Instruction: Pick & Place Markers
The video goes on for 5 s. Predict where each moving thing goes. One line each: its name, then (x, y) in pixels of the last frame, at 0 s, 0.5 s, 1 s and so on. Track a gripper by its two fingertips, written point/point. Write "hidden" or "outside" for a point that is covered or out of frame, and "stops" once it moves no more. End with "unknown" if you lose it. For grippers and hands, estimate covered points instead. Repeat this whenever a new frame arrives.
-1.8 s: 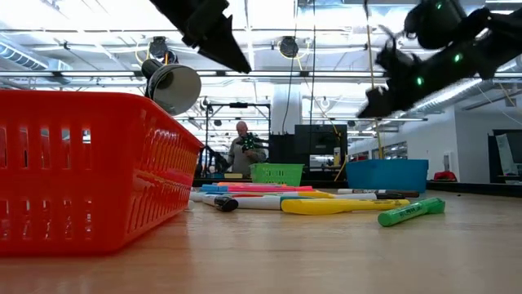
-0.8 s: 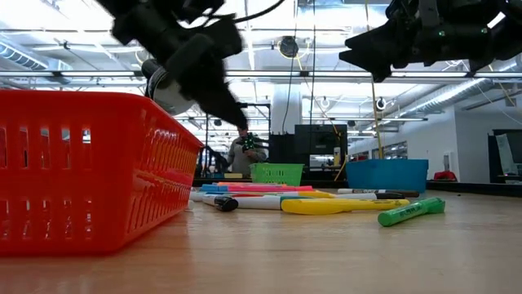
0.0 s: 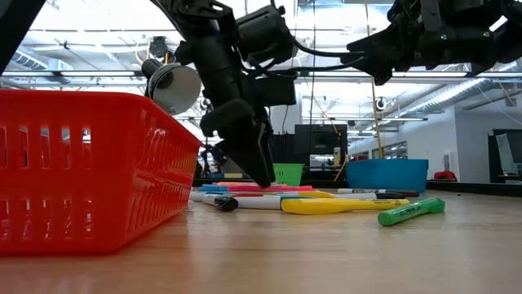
robot's left gripper: (272, 179)/(266, 184) (265, 181)/(260, 186) (261, 183)/(256, 187) (260, 184)/(257, 186) (263, 168)/(261, 170) (266, 171)/(263, 174) (268, 175)/(266, 178) (270, 182)/(267, 184) (260, 196)/(258, 199) stops

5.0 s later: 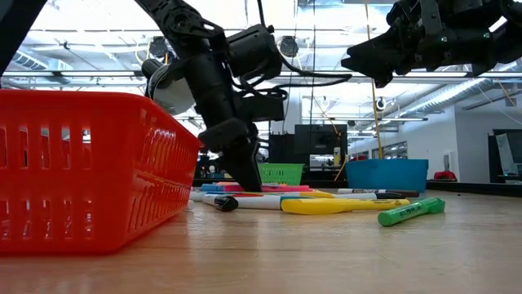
pink highlighter: (267, 189) (275, 113) (283, 37) (288, 10) (292, 16) (294, 20) (294, 22) (300, 30) (328, 60) (355, 89) (378, 117)
robot's left gripper: (259, 195)/(258, 196) (297, 82)/(296, 81) outside (295, 10)/(293, 6) (299, 25)/(297, 22) (300, 20)/(298, 16) (300, 25)/(298, 21) (301, 30)/(298, 24) (282, 48)/(285, 35) (248, 44)/(251, 30) (248, 48)/(250, 37)
robot's right gripper: (347, 52)/(344, 62) (347, 53)/(344, 63) (345, 61)/(342, 70) (331, 23)/(324, 36) (310, 0)/(302, 17) (295, 8)/(289, 27) (286, 6)/(281, 21) (286, 6)/(285, 9) (292, 35)/(291, 38) (335, 76)/(337, 76) (372, 120)/(375, 120)

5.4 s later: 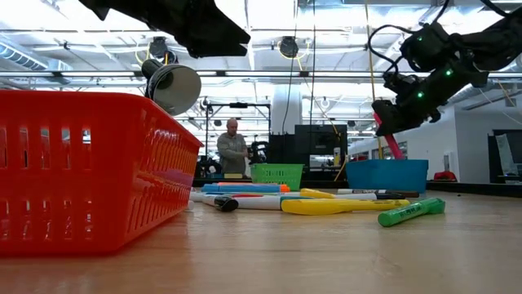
pink highlighter: (389, 138) (396, 158) hidden hidden hidden hidden hidden hidden hidden hidden hidden
blue highlighter: (241, 189) (241, 189) (241, 189) (241, 189) (241, 189) (241, 189) (241, 189) (249, 161) (260, 126) (267, 89) (270, 60)
robot's left gripper: (247, 52)/(250, 40) (247, 53)/(250, 40) (250, 75)/(252, 63) (253, 99)/(255, 91) (251, 137)/(253, 137) (248, 178)/(241, 183) (244, 192)/(238, 197) (243, 196)/(242, 197) (258, 145)/(258, 145) (286, 76)/(285, 73) (273, 55)/(271, 52)
robot's right gripper: (382, 131)/(385, 131) (378, 129)/(387, 129) (372, 127)/(380, 128) (364, 110)/(369, 113) (363, 110)/(368, 113) (363, 113)/(368, 116) (363, 112)/(368, 116) (363, 112)/(368, 116) (363, 112)/(368, 116) (360, 108)/(365, 112) (332, 73)/(333, 79)

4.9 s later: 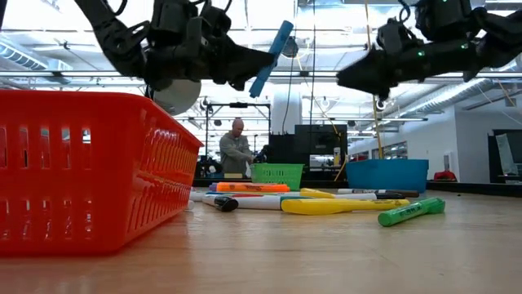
blue highlighter: (271, 60) (269, 59) (269, 59) (270, 61) (271, 63) (272, 68) (277, 72) (311, 110) (366, 124) (382, 138) (391, 140)
robot's left gripper: (276, 60)/(274, 57) (273, 55)/(271, 52) (273, 61)/(271, 58) (274, 61)/(272, 57) (278, 63)/(276, 59) (278, 63)/(279, 59) (275, 56)/(278, 45) (270, 48)/(272, 34) (269, 54)/(272, 41) stops
robot's right gripper: (339, 76)/(340, 83) (296, 62)/(296, 73) (273, 38)/(273, 52) (273, 43)/(273, 46) (273, 45)/(273, 47) (273, 54)/(274, 56) (276, 62)/(276, 64) (306, 94)/(307, 95) (364, 113)/(367, 112) (381, 125)/(384, 125) (385, 125)/(393, 125)

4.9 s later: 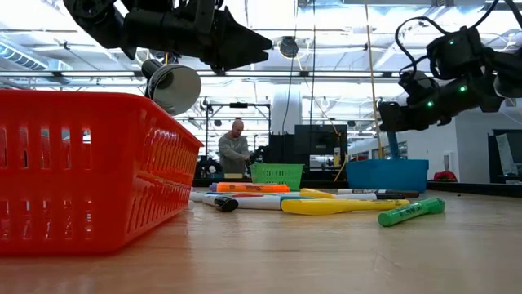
orange highlighter: (253, 187) (253, 187) (253, 187) (253, 187) (252, 187) (253, 187) (262, 160) (280, 93) (269, 36) (267, 16) (269, 21)
robot's left gripper: (268, 55)/(271, 44) (268, 57)/(271, 46) (257, 86)/(264, 80) (248, 133)/(248, 131) (239, 193)/(236, 197) (235, 202)/(234, 205) (234, 203)/(234, 204) (261, 117)/(261, 116) (269, 52)/(268, 49) (269, 25)/(267, 21) (272, 40)/(270, 36)
robot's right gripper: (385, 125)/(392, 125) (383, 124)/(393, 124) (376, 120)/(385, 121) (371, 116)/(379, 118) (370, 117)/(379, 119) (371, 117)/(379, 120) (371, 118)/(379, 121) (370, 118)/(379, 121) (355, 93)/(358, 100) (329, 51)/(329, 59) (280, 22)/(279, 37)

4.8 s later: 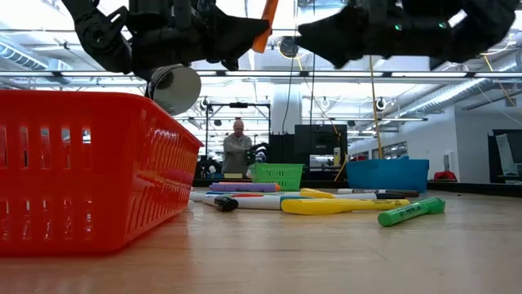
orange highlighter: (268, 16) (270, 29) (271, 29) (271, 30) (272, 31) (279, 40) (287, 48) (294, 57) (330, 91) (377, 122) (399, 139)
robot's left gripper: (271, 29)/(269, 25) (272, 44)/(270, 40) (272, 45)/(270, 41) (272, 46)/(270, 42) (273, 50)/(271, 45) (275, 54)/(270, 35) (272, 39)/(266, 19) (245, 50)/(247, 39) (237, 64)/(241, 57) stops
robot's right gripper: (300, 34)/(299, 45) (266, 18)/(266, 33) (266, 23)/(267, 27) (266, 24)/(266, 27) (266, 27)/(267, 30) (266, 29)/(267, 32) (267, 35)/(267, 38) (288, 58)/(289, 60) (321, 93)/(322, 94) (379, 123)/(382, 123) (400, 140)/(403, 139)

